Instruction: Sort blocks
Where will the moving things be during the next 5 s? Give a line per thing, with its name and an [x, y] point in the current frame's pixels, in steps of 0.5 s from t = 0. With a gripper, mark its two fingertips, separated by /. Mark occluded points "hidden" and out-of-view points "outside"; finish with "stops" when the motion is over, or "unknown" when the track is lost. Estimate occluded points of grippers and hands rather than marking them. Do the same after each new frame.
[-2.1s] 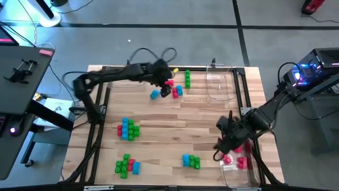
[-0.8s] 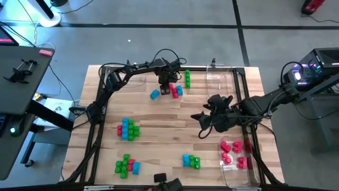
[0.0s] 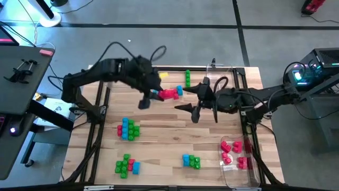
red block: [166, 94] [176, 100] [178, 107] [179, 107] [179, 106] hidden hidden hidden [236, 154] stops
robot's left gripper: [164, 94]/[163, 97] [173, 99]/[173, 102] [173, 105]/[173, 108] [174, 105]/[174, 108] [162, 98]/[161, 109] [162, 105]/[162, 115] [166, 100]/[166, 109] [163, 98]/[162, 107] [157, 119]/[157, 125] [153, 114]/[152, 120] [152, 113]/[152, 119]
robot's right gripper: [178, 101]/[182, 90] [178, 107]/[181, 96] [179, 108]/[179, 102] [177, 108]/[178, 103] [183, 101]/[183, 101] [219, 144]/[219, 144] [242, 152]/[243, 150] [225, 154]/[227, 146] [174, 98]/[180, 93] stops

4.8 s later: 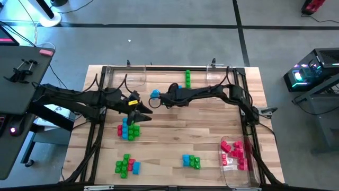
long blue block: [125, 128] [125, 128] [125, 128] [125, 128] [125, 128] [125, 128] [125, 128] [125, 128] [129, 129] [134, 130] [135, 130]
green block: [133, 131] [133, 131] [133, 131] [133, 131] [133, 131] [133, 131] [133, 131] [133, 131] [137, 130] [142, 130] [143, 130]
robot's left gripper: [153, 113]/[152, 119] [152, 114]/[151, 120] [153, 111]/[152, 117] [156, 104]/[156, 110] [164, 111]/[164, 116] [163, 109]/[162, 113] [129, 137]/[132, 141] [111, 131]/[119, 132] [114, 128]/[120, 129] [119, 127]/[126, 128] [112, 128]/[119, 128]
robot's right gripper: [176, 98]/[181, 96] [174, 96]/[179, 94] [176, 97]/[177, 97] [211, 112]/[211, 111] [246, 156]/[246, 156] [240, 164]/[244, 159] [198, 139]/[200, 131] [194, 126]/[196, 119] stops

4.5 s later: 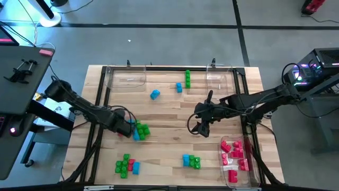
red block: [121, 132] hidden hidden hidden [152, 109] [167, 108] [171, 105] [174, 104] [181, 105] [199, 127] [226, 158]
robot's left gripper: [119, 127]/[126, 128] [112, 128]/[119, 128] [116, 129]/[122, 129] [129, 121]/[131, 122] [156, 108]/[157, 110] [172, 109]/[172, 112] [174, 104]/[174, 107] [174, 103]/[174, 107] [172, 99]/[171, 107] [152, 105]/[153, 111] [153, 114]/[153, 119]
robot's right gripper: [194, 126]/[196, 118] [194, 126]/[196, 118] [193, 124]/[195, 117] [196, 124]/[197, 117] [178, 117]/[179, 110] [172, 107]/[172, 100] [171, 105]/[172, 98] [168, 102]/[168, 99] [171, 97]/[171, 97] [195, 124]/[195, 124] [231, 160]/[231, 160]

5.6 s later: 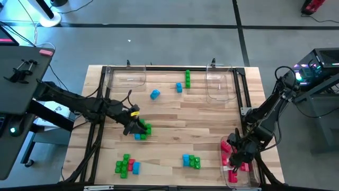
red block: [131, 165] [131, 165] [131, 165] [131, 165] [141, 157] [144, 154] [146, 153] stops
robot's left gripper: [147, 130]/[146, 134] [129, 159]/[129, 159] [130, 165]/[130, 165] [128, 166]/[128, 166] [138, 156]/[138, 156] [143, 146]/[143, 146] [143, 151]/[144, 155] [144, 148]/[146, 157] [143, 149]/[146, 157] [137, 146]/[139, 153] [141, 145]/[140, 152]
robot's right gripper: [234, 160]/[238, 154] [210, 146]/[213, 140] [203, 139]/[205, 132] [203, 139]/[205, 132] [203, 139]/[205, 132] [202, 137]/[205, 130] [202, 135]/[205, 128] [202, 133]/[205, 126] stops

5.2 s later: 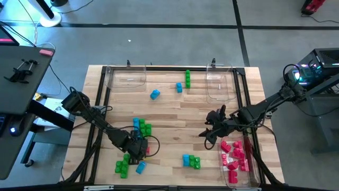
red block: [146, 151] [148, 146] [159, 134] [172, 122] [174, 120] [177, 117] [195, 125] [223, 139] [235, 147] [231, 154] [231, 155]
robot's left gripper: [142, 145]/[142, 151] [142, 147]/[142, 151] [161, 120]/[161, 124] [175, 119]/[175, 123] [176, 113]/[176, 117] [177, 113]/[177, 117] [170, 111]/[169, 119] [160, 108]/[161, 116] [161, 102]/[161, 110] [138, 80]/[138, 88] [134, 86]/[134, 92]
robot's right gripper: [202, 131]/[205, 124] [201, 131]/[204, 124] [184, 118]/[185, 111] [179, 117]/[180, 109] [179, 118]/[180, 110] [179, 114]/[180, 112] [182, 112]/[182, 112] [223, 148]/[223, 148] [242, 154]/[243, 153] [225, 166]/[230, 163] [172, 107]/[177, 105]

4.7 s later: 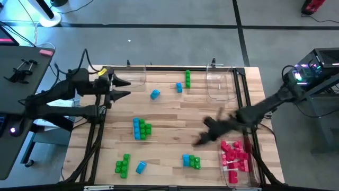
blue block: [179, 88] [179, 88] [179, 88] hidden hidden [224, 95] hidden hidden hidden [224, 95] [224, 95]
blue block: [186, 160] [186, 160] [186, 160] [186, 160] [186, 160] [186, 160] [186, 160] [184, 159] [180, 158] [177, 157] [175, 156]
robot's left gripper: [132, 84]/[132, 92] [136, 79]/[137, 85] [142, 67]/[144, 71] [140, 59]/[141, 63] [139, 58]/[141, 62] [146, 59]/[148, 63] [149, 67]/[147, 71] [150, 96]/[145, 100] [153, 112]/[150, 117] [152, 123]/[149, 129] [150, 122]/[146, 127]
robot's right gripper: [196, 144]/[201, 142] [175, 88]/[181, 85] [178, 87]/[184, 84] [180, 89]/[181, 89] [213, 78]/[213, 78] [226, 89]/[229, 89] [200, 90]/[204, 88] [190, 145]/[191, 145] [192, 158]/[192, 158] [181, 152]/[181, 152] [176, 146]/[176, 146]

